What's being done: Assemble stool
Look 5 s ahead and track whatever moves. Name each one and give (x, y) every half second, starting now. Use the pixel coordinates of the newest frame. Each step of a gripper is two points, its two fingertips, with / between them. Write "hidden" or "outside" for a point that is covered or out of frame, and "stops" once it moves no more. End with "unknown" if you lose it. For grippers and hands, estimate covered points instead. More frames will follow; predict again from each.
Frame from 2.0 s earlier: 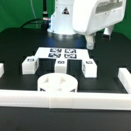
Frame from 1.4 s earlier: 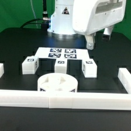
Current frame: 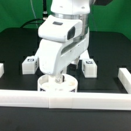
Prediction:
round white stool seat: (58, 84) (58, 84) (57, 84) (57, 85) (68, 85) (93, 85) (110, 86) (110, 86) (109, 86) stops
gripper: (61, 81)/(72, 71) (61, 87)/(71, 76) (64, 84)/(69, 79) (66, 81)/(66, 81) (74, 82)/(75, 81) (103, 82)/(103, 81) (115, 82)/(115, 81) (114, 84)/(117, 80) (113, 80)/(121, 70) (98, 67)/(108, 59) (83, 64)/(95, 57)

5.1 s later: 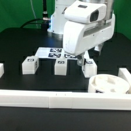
gripper: (83, 64)/(95, 57) (79, 64)/(98, 60) (79, 65)/(101, 63) (79, 65)/(102, 65) (81, 62)/(103, 63) (83, 65)/(105, 64) (81, 64)/(102, 63) (85, 70)/(101, 69) (88, 69)/(100, 69) (98, 52)/(111, 50) (101, 54)/(114, 52)

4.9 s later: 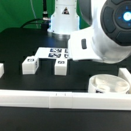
white stool leg with tags: hidden (114, 49) (117, 54) (122, 59) (125, 62) (126, 64) (127, 66) (129, 67) (129, 69) (128, 71) (128, 71)
gripper: (100, 54)/(112, 53) (111, 49)/(125, 47) (115, 51)/(130, 50) (117, 53)/outside (120, 54)/outside (122, 57)/outside (123, 59)/outside (125, 59)/outside (125, 61)/outside (123, 63)/outside (123, 63)/outside

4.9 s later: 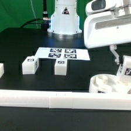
gripper: (123, 63)/outside (117, 63)/outside (120, 52)/outside (119, 53)/outside (117, 53)/outside (113, 55)/outside (111, 58)/outside (114, 60)/outside (114, 62)/outside (117, 64)/outside (120, 64)/outside

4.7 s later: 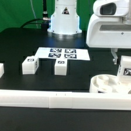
white stool leg with tags: (126, 71) (125, 70) (124, 70) (123, 69) (122, 68) (122, 67) stops
gripper: (120, 64)/outside (121, 64)/outside (124, 64)/outside (127, 63)/outside (130, 63)/outside (129, 58)/outside (127, 54)/outside (124, 50)/outside (121, 50)/outside (120, 52)/outside (122, 53)/outside

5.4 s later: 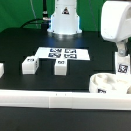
white stool leg with tags: (123, 67) (123, 67) (123, 67) (123, 67) (122, 67) (123, 67) (123, 67) (124, 67) (125, 68) (126, 69) (127, 70)
gripper: (125, 55)/outside (130, 61)/outside (128, 66)/outside (128, 65)/(130, 60) (127, 65)/(130, 60) (123, 64)/outside (120, 64)/outside (118, 63)/outside (120, 63)/outside (124, 62)/outside (127, 62)/outside

